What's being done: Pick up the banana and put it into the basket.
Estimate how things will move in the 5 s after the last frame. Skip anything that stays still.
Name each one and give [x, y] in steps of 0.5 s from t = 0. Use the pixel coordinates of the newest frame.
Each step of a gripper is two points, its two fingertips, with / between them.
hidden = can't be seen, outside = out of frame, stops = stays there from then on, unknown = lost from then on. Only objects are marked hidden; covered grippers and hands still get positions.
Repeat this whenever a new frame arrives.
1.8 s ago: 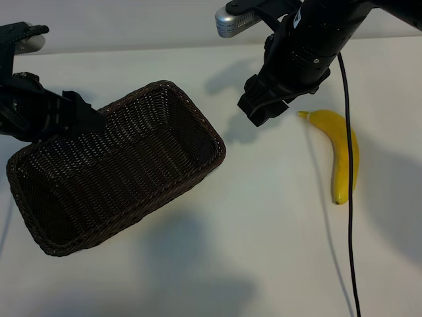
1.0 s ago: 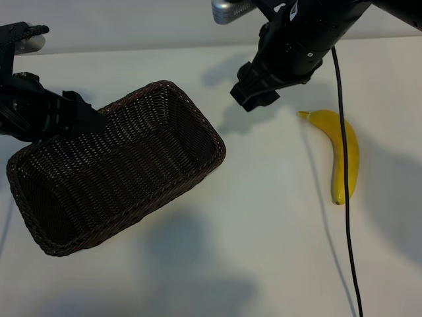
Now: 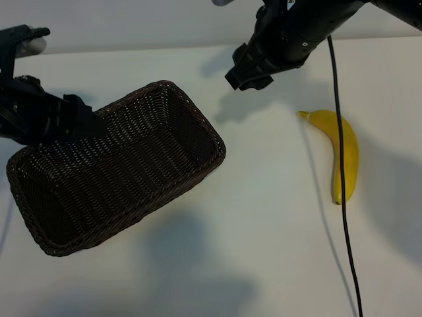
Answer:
dark brown wicker basket: [115, 168] [115, 168] [115, 168] [115, 168] [115, 168] [117, 169] [118, 170] [119, 173] [118, 173] [117, 167] [128, 176]
robot's left gripper: [77, 130]/[106, 129] outside/[35, 143] outside outside/[26, 202] [27, 223]/[58, 203] [42, 222]/[62, 208] [44, 219]/[62, 207] [42, 215]/[61, 203] [36, 206]/[55, 194] [27, 166]/[47, 155] [41, 157]/[60, 146]
robot's right gripper: [241, 84]/[268, 65] [252, 93]/[279, 73] [252, 92]/[279, 72] [254, 96]/[280, 76] stops

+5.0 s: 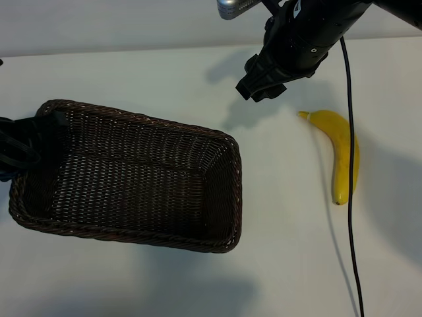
dark brown wicker basket: [129, 177] [131, 177] [131, 167] [136, 159] [132, 148] [127, 134] [132, 127] [146, 130] [154, 136] [158, 137] [163, 134]
robot's left gripper: [42, 157]/[61, 146] [45, 154]/[64, 143] [51, 147]/[69, 137] [49, 126]/[64, 115] [44, 130]/[58, 118] [41, 121]/[52, 109] [52, 120]/[61, 107] [72, 125]/[80, 113] [82, 128]/[91, 116] [90, 138]/[98, 125] [96, 134]/[104, 122]

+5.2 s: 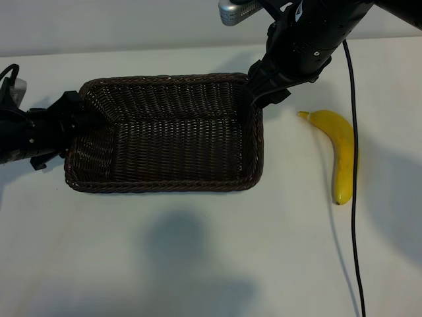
dark brown wicker basket: [166, 133] [166, 129] [175, 136] [182, 138] [190, 141] [192, 143] stops
robot's left gripper: [95, 135]/[103, 122] [94, 137]/[102, 123] [99, 137]/[109, 115] [105, 140]/[115, 119] [108, 147]/[119, 126] [86, 153]/[102, 134] [65, 140]/[85, 126] [60, 144]/[82, 135] stops
robot's right gripper: [259, 102]/[283, 84] [259, 103]/[283, 84] [259, 103]/[284, 85] [259, 104]/[284, 85] [259, 104]/[284, 85] [260, 104]/[285, 86] [261, 107]/[286, 89] [283, 106]/[308, 86] [345, 86]/[374, 73] [339, 115]/[368, 104] [331, 133]/[358, 123]

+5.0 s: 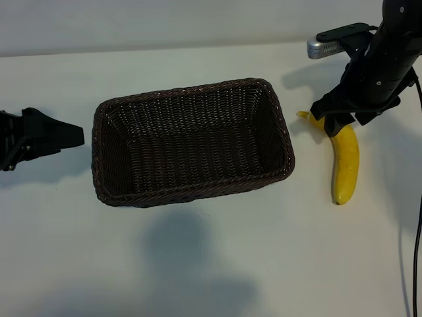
yellow banana: [340, 151] [340, 151] [340, 151] [340, 152] [341, 153] [340, 155] [339, 159] [343, 153] [353, 119] [355, 121] [319, 121]
robot's right gripper: [331, 133]/[358, 123] [330, 131]/[356, 121] [330, 138]/[356, 127] [331, 137]/[357, 127] [328, 147]/[354, 137] [326, 157]/[351, 148] [330, 156]/[349, 149] [336, 150]/[355, 144] [344, 117]/[366, 110] [349, 118]/[370, 111] [351, 102]/[374, 94]

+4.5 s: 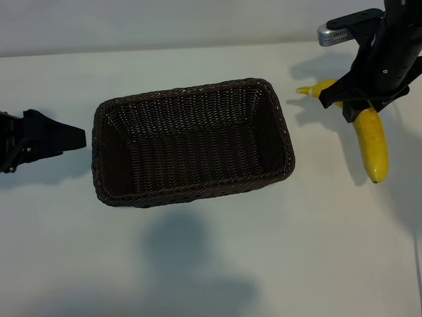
yellow banana: [357, 122] [320, 121] [284, 120] [254, 118] [245, 115] [226, 120] [210, 130] [199, 130] [191, 133] [186, 145] [182, 150]
robot's right gripper: [349, 119]/[370, 111] [352, 102]/[375, 94] [291, 109]/[312, 96] [249, 118]/[268, 102] [238, 115]/[256, 98] [217, 114]/[230, 94] [206, 137]/[208, 113] [194, 137]/[194, 113] [185, 140]/[185, 116] [181, 150]/[181, 128] [176, 156]/[177, 134]

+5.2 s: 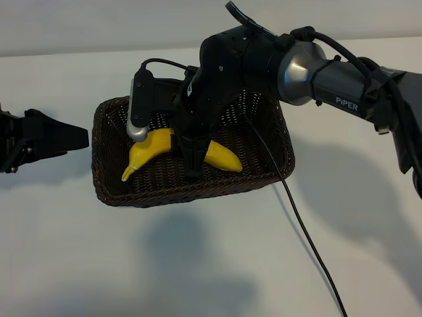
yellow banana: [181, 150] [180, 149] [182, 154] [184, 159] [185, 164] stops
robot's right gripper: [175, 155]/[176, 133] [174, 155]/[175, 133] [177, 168]/[178, 147] [178, 170]/[179, 149] [180, 172]/[184, 137] [192, 154]/[199, 121] [187, 125]/[196, 92] [221, 102]/[236, 73] [290, 70]/[314, 48] [314, 58]/[341, 38] [298, 54]/[323, 39]

